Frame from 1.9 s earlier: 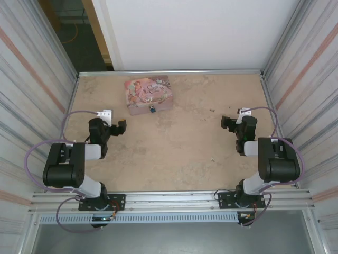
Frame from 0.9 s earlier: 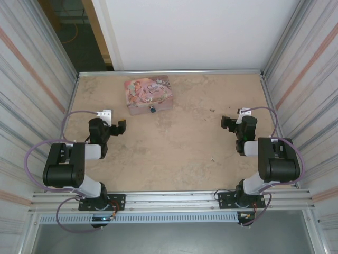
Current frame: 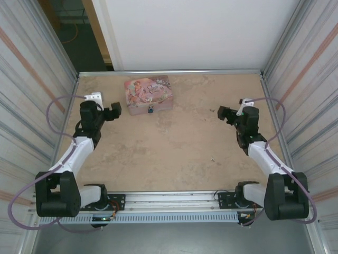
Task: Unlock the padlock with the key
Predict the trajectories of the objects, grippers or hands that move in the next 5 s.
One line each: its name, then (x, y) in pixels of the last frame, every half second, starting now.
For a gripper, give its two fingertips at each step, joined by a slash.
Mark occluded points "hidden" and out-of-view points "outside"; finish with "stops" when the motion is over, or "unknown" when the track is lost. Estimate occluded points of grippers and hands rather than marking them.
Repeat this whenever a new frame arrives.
pink illustrated box: (149, 95) (149, 95) (150, 95) (153, 97) (157, 98) (163, 103) (170, 108) stops
small blue padlock: (151, 110) (151, 110) (152, 110) (155, 112) (158, 113) (162, 118) (166, 124) stops
robot's left gripper: (98, 106)/(117, 104) (112, 107)/(126, 101) (121, 101)/(133, 94) (128, 97)/(139, 91) (134, 96)/(146, 92) (147, 101)/(160, 99) (148, 102)/(161, 100) (136, 112)/(150, 112) (130, 129)/(145, 128) stops
robot's right gripper: (223, 107)/(240, 111) (178, 103)/(194, 104) (165, 95)/(181, 99) (162, 95)/(176, 99) (164, 101)/(178, 103) (171, 119)/(187, 121) (181, 122)/(198, 124) (205, 140)/(220, 141) (210, 153)/(218, 153) (210, 160)/(216, 159) (210, 160)/(214, 160)

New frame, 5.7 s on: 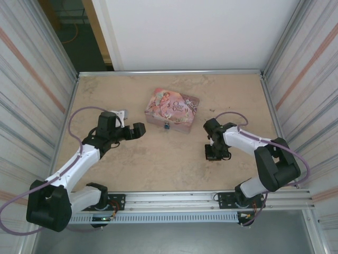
small silver key: hidden hidden (182, 130) (175, 129) (173, 128) (172, 128) (171, 128) (170, 128) (171, 128) (178, 126) (185, 121)
robot's left gripper: (130, 130)/(144, 128) (132, 125)/(144, 123) (155, 121)/(160, 123) (168, 125)/(172, 126) (172, 125)/(174, 125) (172, 123)/(172, 123) (171, 122)/(172, 122) (171, 122)/(171, 122) (170, 122)/(171, 122) (149, 118)/(158, 121) (133, 133)/(148, 135)
robot's right gripper: (212, 159)/(212, 159) (203, 146)/(203, 146) (183, 132)/(183, 132) (176, 130)/(176, 130) (174, 131)/(174, 131) (175, 127)/(178, 125) (172, 128)/(175, 125) (170, 129)/(172, 128) (171, 128)/(171, 128) (180, 127)/(180, 127) (186, 120)/(186, 120)

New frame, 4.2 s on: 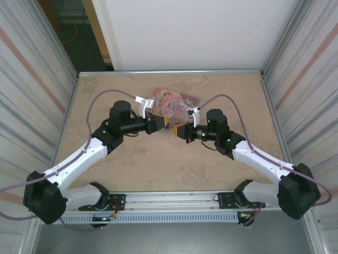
small silver key: (172, 129) (181, 124) (184, 118) (183, 116) (181, 117) (180, 119) (179, 120) stops
robot's left gripper: (166, 119)/(168, 120) (139, 124)/(152, 127) (134, 135)/(149, 137) (145, 139)/(157, 140) (152, 132)/(163, 134) (157, 129)/(166, 132) (158, 124)/(167, 128) (159, 124)/(167, 127) (161, 124)/(168, 126) (164, 124)/(170, 126) (166, 124)/(169, 125)
robot's right gripper: (173, 129)/(173, 129) (185, 124)/(185, 124) (185, 119)/(185, 119) (182, 117)/(182, 117) (182, 119)/(182, 119) (180, 121)/(180, 121) stops

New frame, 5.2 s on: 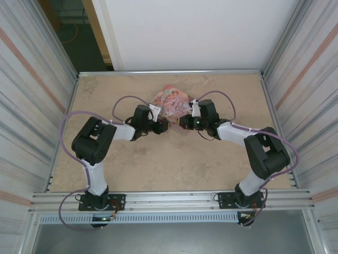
pink illustrated box: (173, 108) (175, 112) (178, 118) stops
small silver key: (177, 121) (182, 125) (182, 142) (180, 142) (178, 140) (176, 139) stops
robot's left gripper: (166, 124)/(169, 125) (168, 129)/(170, 129) (169, 134)/(172, 134) stops
robot's right gripper: (178, 122)/(178, 122) (183, 124)/(183, 124) (182, 145)/(182, 145) (179, 146)/(179, 146) (177, 143)/(177, 143) (176, 142)/(176, 141) (176, 141)/(176, 141) (176, 141)/(176, 141) (176, 140)/(176, 140) (175, 139)/(175, 139) (173, 138)/(173, 138)

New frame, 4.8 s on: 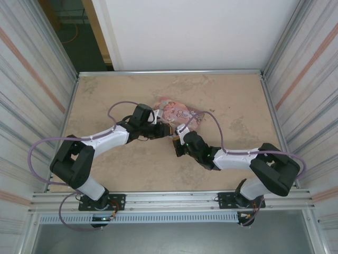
robot's left gripper: (169, 134)/(172, 133) (169, 131)/(172, 131) (170, 132)/(172, 131) (173, 136)/(177, 135) (169, 138)/(176, 136) (155, 126)/(164, 125) (141, 135)/(148, 131) (144, 138)/(149, 133) (149, 138)/(152, 135) (162, 140)/(164, 137) (167, 141)/(170, 138)

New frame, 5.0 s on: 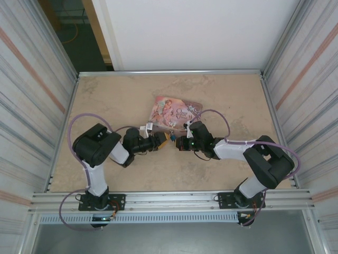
small blue padlock: (173, 137) (173, 136) (173, 136) (173, 135) (171, 137) (166, 138) stops
small silver key: (175, 140) (174, 140) (174, 139) (174, 139) (173, 141) (167, 142) (166, 144) hidden hidden hidden hidden
robot's left gripper: (167, 141)/(170, 138) (170, 140)/(172, 137) (171, 137)/(173, 134) (173, 135)/(173, 134) (170, 135)/(171, 135) (165, 137)/(165, 136) (164, 141)/(164, 140) stops
robot's right gripper: (176, 143)/(176, 143) (175, 142)/(175, 142) (175, 142)/(175, 142) (175, 141)/(175, 141) (178, 137)/(186, 137) (175, 150)/(183, 140) (171, 153)/(175, 142) (169, 152)/(171, 145) (167, 147)/(168, 143) (166, 145)/(167, 144) (167, 144)/(167, 144)

